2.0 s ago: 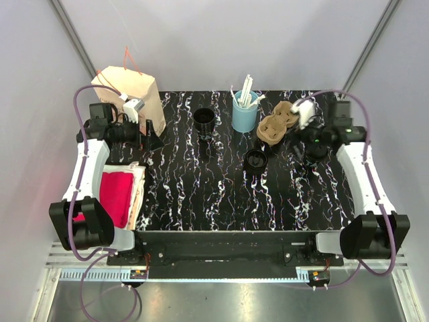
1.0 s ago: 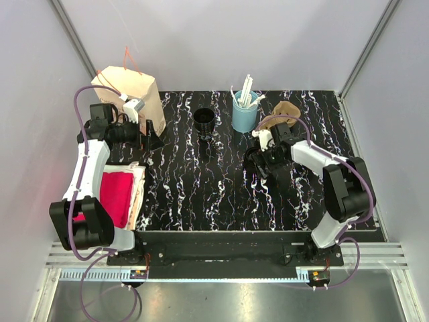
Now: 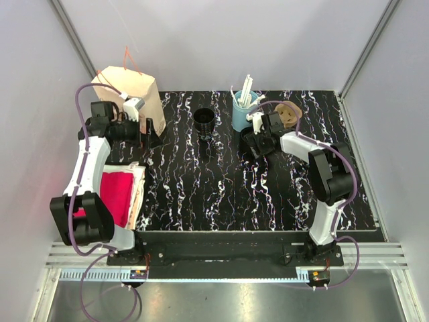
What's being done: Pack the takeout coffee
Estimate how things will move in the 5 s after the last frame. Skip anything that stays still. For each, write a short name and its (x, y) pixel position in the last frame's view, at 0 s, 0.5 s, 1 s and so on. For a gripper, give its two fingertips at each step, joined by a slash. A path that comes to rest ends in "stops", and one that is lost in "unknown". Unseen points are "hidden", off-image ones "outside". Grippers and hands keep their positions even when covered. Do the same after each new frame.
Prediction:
paper bag with orange handles: (133, 105) (133, 105) (134, 105) (138, 107) (152, 117) (167, 133) (178, 149) (182, 158) stops
brown pulp cup carrier: (278, 122) (279, 122) (279, 122) (279, 122) (279, 122) (279, 122) (279, 122) (279, 122) (279, 122) (279, 120) (275, 108)
robot's left gripper: (146, 138)/(163, 142) (124, 83)/(145, 94) (135, 81)/(153, 94) (148, 95)/(152, 99) (157, 106)/(157, 106) (167, 129)/(167, 129) (181, 157)/(181, 157) (184, 171)/(184, 171) (182, 169)/(183, 180) (179, 163)/(183, 187) (176, 157)/(183, 183)
robot's right gripper: (254, 153)/(266, 146) (254, 159)/(266, 149) (257, 160)/(269, 147) (277, 132)/(293, 122) (283, 118)/(299, 110) (280, 113)/(293, 106) (278, 120)/(288, 114) (277, 123)/(285, 118) (278, 123)/(282, 120) (279, 121)/(283, 119) (281, 113)/(284, 110)

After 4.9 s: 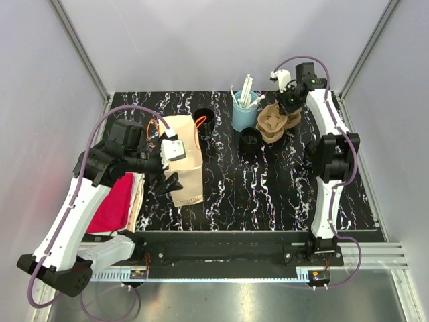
brown pulp cup carrier: (279, 113) (264, 92) (250, 70) (208, 90) (192, 95) (184, 90) (182, 103) (182, 125) (183, 137) (183, 145) (183, 149)
robot's left gripper: (178, 160)/(183, 186) (153, 132)/(170, 156) (148, 121)/(167, 134) (140, 116)/(161, 132) (139, 115)/(161, 129) (140, 113)/(162, 126) (139, 115)/(161, 126) (143, 118)/(158, 125) (149, 120)/(153, 122) (151, 121)/(153, 122) (153, 122)/(154, 123)
robot's right gripper: (280, 113)/(284, 111) (289, 89)/(294, 86) (261, 67)/(265, 60) (206, 91)/(208, 84) (192, 102)/(194, 96) (185, 92)/(187, 85) (184, 108)/(186, 102) (185, 124)/(187, 119) (188, 132)/(189, 127) (188, 138)/(189, 133) (184, 147)/(185, 143)

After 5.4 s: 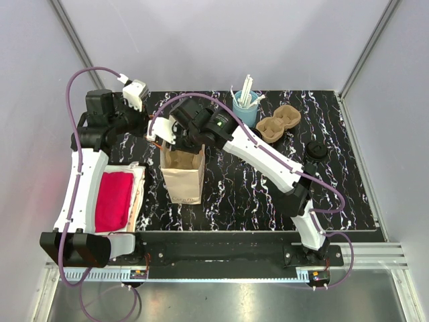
paper bag with orange handles: (183, 160) (184, 160) (185, 159) (187, 158) (190, 157) (190, 156) (190, 156) (190, 156) (189, 155) (182, 141) (182, 145)
brown pulp cup carrier: (183, 152) (184, 153) (185, 155) (187, 159) (190, 161) (190, 161) (190, 161) (190, 161) (189, 160) (186, 151) (186, 156)
robot's left gripper: (153, 122)/(154, 122) (153, 124)/(154, 124) (153, 126)/(155, 127) (153, 126)/(156, 128) (152, 126)/(156, 128) (148, 120)/(163, 128) (148, 119)/(167, 130) (153, 121)/(163, 127) (157, 123)/(159, 124) (153, 96)/(153, 96) (151, 106)/(151, 106)
robot's right gripper: (185, 149)/(185, 145) (185, 152)/(186, 148) (184, 156)/(185, 147) (182, 158)/(185, 140) (179, 155)/(183, 131) (181, 136)/(186, 108) (195, 127)/(204, 97) (215, 116)/(222, 94) (209, 117)/(209, 116) (206, 104)/(206, 104) (210, 110)/(210, 110)

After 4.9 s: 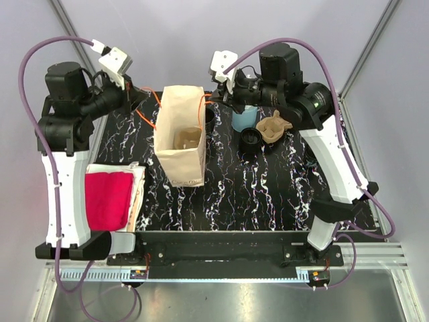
paper bag with orange handles: (181, 135) (185, 166) (187, 152) (176, 165) (179, 160) (171, 149) (169, 128) (158, 120) (150, 119) stops
brown pulp cup carrier: (186, 147) (187, 177) (191, 162) (179, 173) (181, 168) (173, 160) (169, 140) (159, 133) (153, 133) hidden hidden
robot's left gripper: (148, 94)/(148, 94) (163, 132)/(163, 132) (150, 98)/(150, 98) (163, 129)/(163, 129) (157, 121)/(157, 121) (152, 108)/(152, 108) (149, 86)/(149, 86) (134, 76)/(134, 76) (115, 70)/(133, 74) (106, 62)/(132, 69) (130, 109)/(151, 123)
robot's right gripper: (210, 97)/(210, 97) (209, 139)/(209, 139) (214, 99)/(214, 99) (213, 146)/(213, 146) (207, 143)/(212, 118) (212, 141)/(218, 114) (214, 140)/(222, 112) (218, 140)/(227, 113) (231, 130)/(245, 107) (261, 117)/(281, 100) (288, 121)/(312, 110)

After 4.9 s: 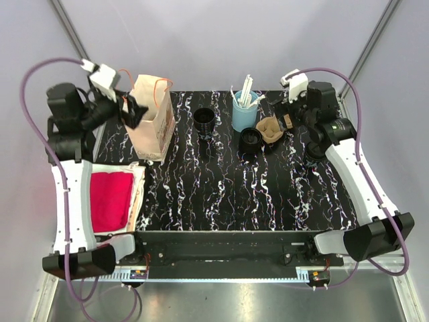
black lidded coffee cup: (315, 153) (315, 153) (315, 153) (315, 153) (315, 153) (315, 153) (315, 153) (317, 153) (319, 146) (311, 123) (298, 115)
robot's left gripper: (124, 93)/(147, 106) (136, 125)/(155, 141) (140, 128)/(158, 143) (141, 129)/(159, 144) (142, 129)/(160, 144) (142, 129)/(160, 144) (142, 129)/(160, 144) (142, 129)/(160, 143) (142, 128)/(160, 143) (132, 92)/(153, 109) (148, 102)/(168, 117)
robot's right gripper: (280, 116)/(303, 104) (308, 144)/(323, 138) (310, 150)/(316, 147) (310, 150)/(315, 148) (310, 150)/(314, 148) (310, 154)/(313, 152) (310, 153)/(313, 151) (312, 153)/(312, 153) (314, 147)/(314, 147) (313, 124)/(313, 124) (301, 112)/(301, 112)

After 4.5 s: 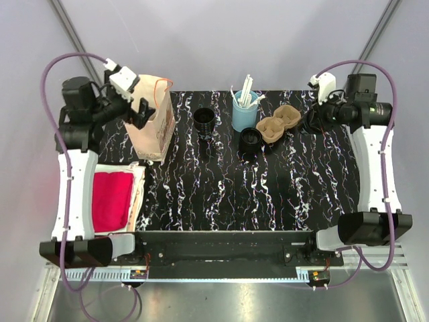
paper bag with orange handles: (149, 119) (150, 119) (151, 119) (159, 120) (166, 127) (169, 137) (188, 147) (196, 152) (198, 155) stops
black lidded coffee cup: (311, 123) (298, 114) (284, 106) (279, 104) (277, 105) (267, 107) (255, 98) (239, 102) (221, 113) (210, 124) (209, 134)
robot's left gripper: (134, 91)/(155, 108) (147, 102)/(167, 116) (159, 117)/(162, 119) (163, 121)/(163, 121) (167, 125)/(167, 125) (168, 140)/(168, 140) (178, 152)/(178, 152) (194, 159)/(198, 167) (185, 126)/(199, 151) (156, 99)/(177, 118) (174, 105)/(188, 123)
robot's right gripper: (312, 123)/(312, 123) (300, 112)/(300, 112) (288, 110)/(288, 110) (284, 108)/(284, 108) (282, 107)/(282, 107) (273, 110)/(273, 110) (260, 104)/(260, 104) (243, 98)/(243, 98) (224, 113)/(224, 113) (211, 123)/(211, 123) (209, 132)/(209, 132)

